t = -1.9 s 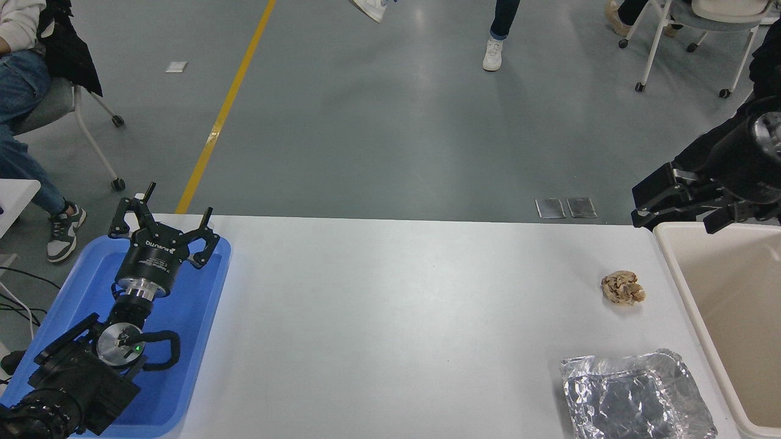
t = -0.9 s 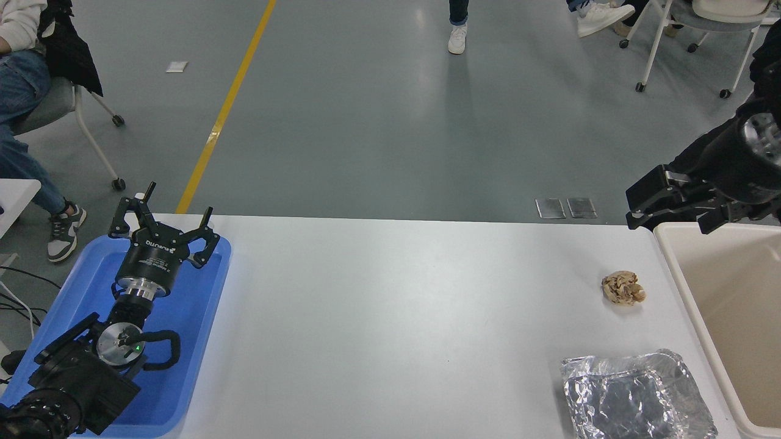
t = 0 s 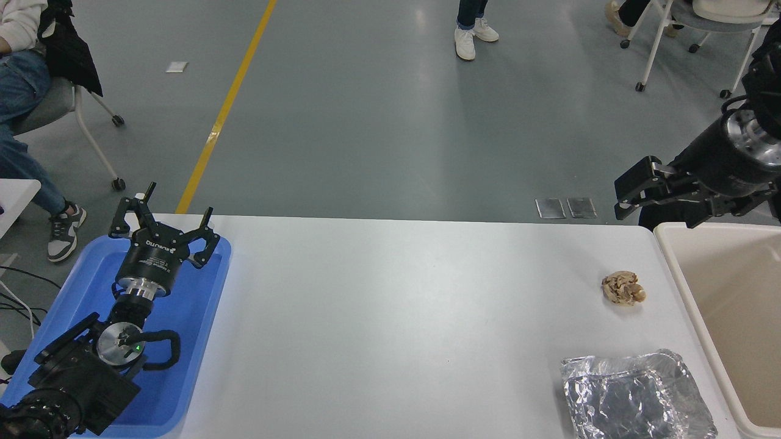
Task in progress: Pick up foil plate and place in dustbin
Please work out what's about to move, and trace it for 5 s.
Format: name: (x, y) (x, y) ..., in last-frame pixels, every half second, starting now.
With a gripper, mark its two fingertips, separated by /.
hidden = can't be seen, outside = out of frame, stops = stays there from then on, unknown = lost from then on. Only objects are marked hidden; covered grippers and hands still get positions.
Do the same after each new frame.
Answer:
crumpled foil plate: (638, 399) (638, 399) (638, 399) (638, 399) (638, 399) (638, 399) (638, 399) (638, 399) (638, 398) (642, 390) (632, 370)
robot's right gripper: (623, 213)/(688, 221) (622, 206)/(686, 218) (623, 208)/(687, 222) (662, 246)/(729, 257) (693, 315)/(760, 319) (689, 365)/(753, 371) (679, 383)/(741, 391) (671, 393)/(732, 404) (677, 402)/(699, 406) (692, 408)/(692, 408) (691, 392)/(691, 392)

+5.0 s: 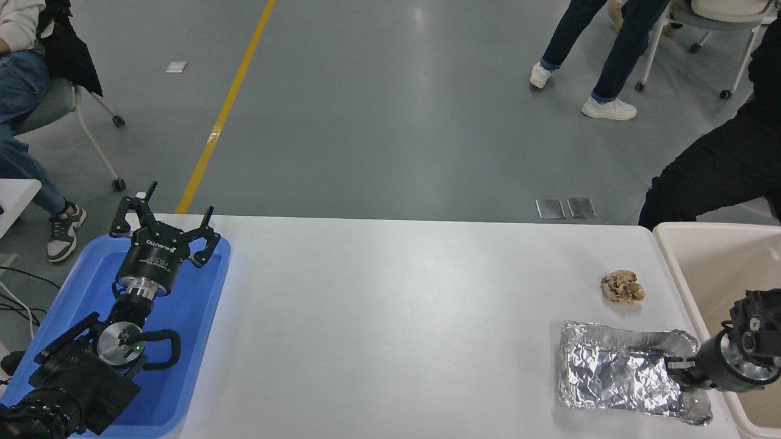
crumpled foil plate: (632, 372) (625, 306) (642, 226) (654, 196) (671, 202) (735, 207) (762, 214) (768, 257) (759, 289) (757, 306) hidden
robot's right gripper: (691, 393)/(691, 393) (683, 322)/(683, 322) (703, 243)/(703, 243) (719, 206)/(719, 206) (730, 214)/(730, 214) outside outside outside outside outside outside

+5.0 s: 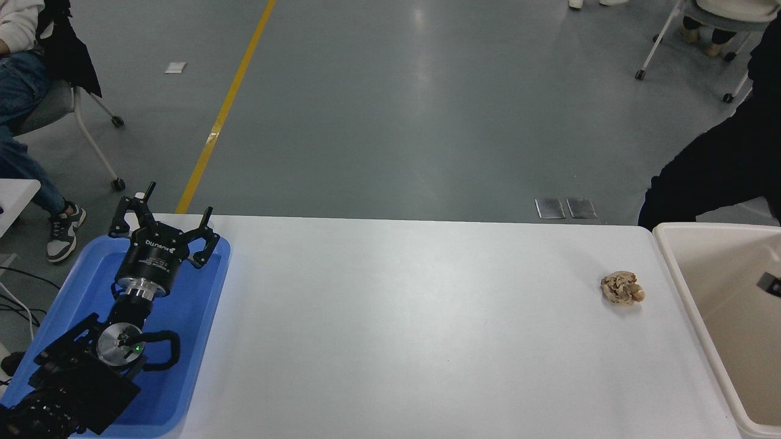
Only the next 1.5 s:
robot's right gripper: outside (703, 147)/(761, 164) (648, 114)/(708, 122) (638, 148)/(706, 150)

